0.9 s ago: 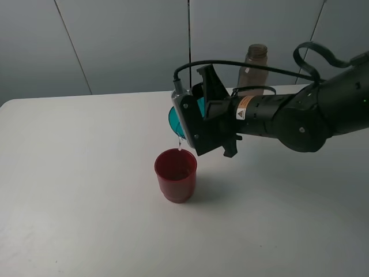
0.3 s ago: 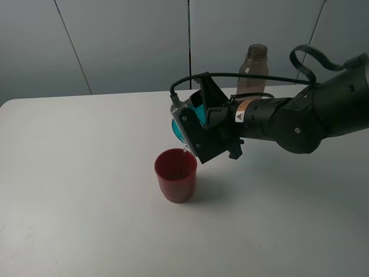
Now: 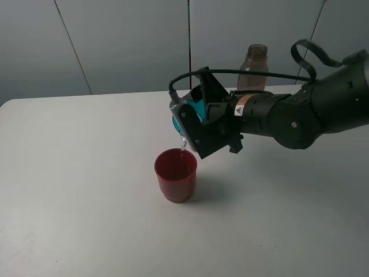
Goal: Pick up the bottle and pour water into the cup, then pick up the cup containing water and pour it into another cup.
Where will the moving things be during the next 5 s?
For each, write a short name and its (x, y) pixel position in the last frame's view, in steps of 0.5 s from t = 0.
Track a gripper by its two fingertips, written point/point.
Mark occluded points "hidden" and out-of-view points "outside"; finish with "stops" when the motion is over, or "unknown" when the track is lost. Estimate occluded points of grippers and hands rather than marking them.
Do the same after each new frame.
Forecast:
teal translucent cup: (191, 116) (185, 120) (183, 118) (182, 119) (181, 124) (182, 124) (194, 99) (221, 92) (225, 127) (227, 136) (229, 145)
black robot gripper: (206, 132)/(191, 93) (199, 133)/(175, 102) (198, 129)/(173, 97) (198, 130)/(172, 98) (197, 134)/(172, 102) (197, 137)/(179, 100) (194, 118)/(200, 81) (201, 109)/(225, 87) (206, 139)/(228, 117) (205, 149)/(229, 123) (205, 159)/(229, 130)

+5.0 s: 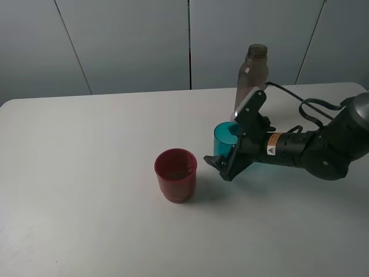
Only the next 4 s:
black robot gripper: (205, 159)/(229, 130) (216, 127)/(244, 100) (259, 138)/(278, 107) (323, 124)/(346, 104) outside outside outside outside outside

